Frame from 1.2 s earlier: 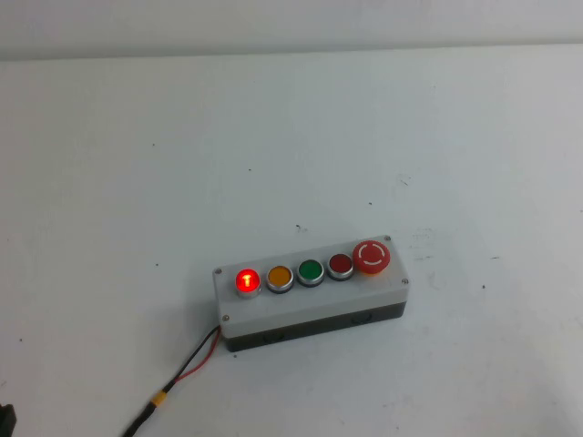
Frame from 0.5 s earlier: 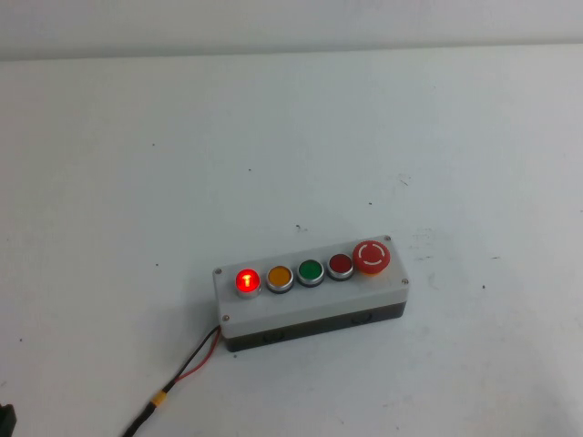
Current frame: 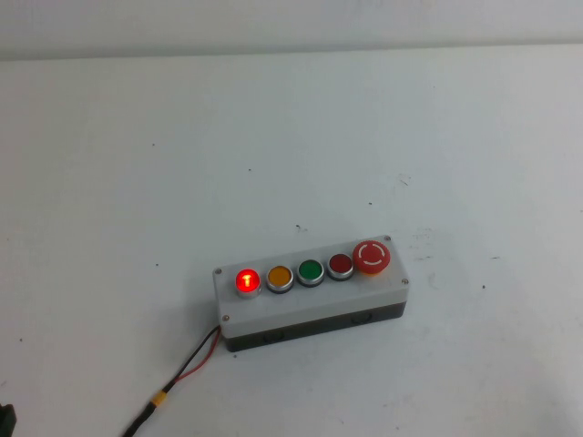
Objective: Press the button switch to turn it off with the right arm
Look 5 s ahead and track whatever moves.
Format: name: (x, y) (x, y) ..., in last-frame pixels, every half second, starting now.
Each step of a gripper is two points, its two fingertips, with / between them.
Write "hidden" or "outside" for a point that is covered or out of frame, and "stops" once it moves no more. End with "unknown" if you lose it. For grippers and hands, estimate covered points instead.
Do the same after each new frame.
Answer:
robot's right gripper: outside outside outside outside (351, 265)/(351, 265) (251, 271)/(251, 271) (245, 270)/(245, 270) (247, 273)/(247, 273) (244, 284)/(244, 284) (270, 239)/(270, 239) (515, 248)/(515, 248)

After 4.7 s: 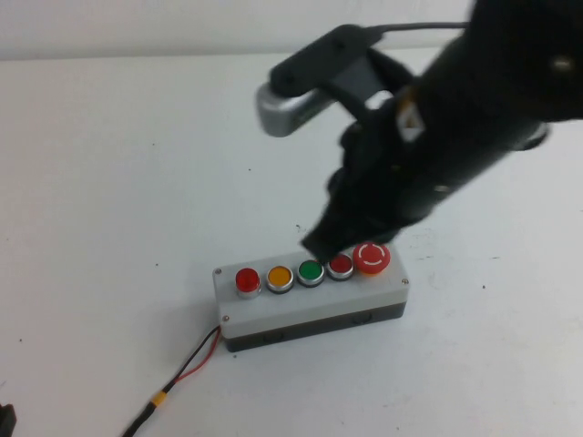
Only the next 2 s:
robot's right gripper: (353, 226)/(354, 226) (580, 299)/(580, 299) outside outside outside

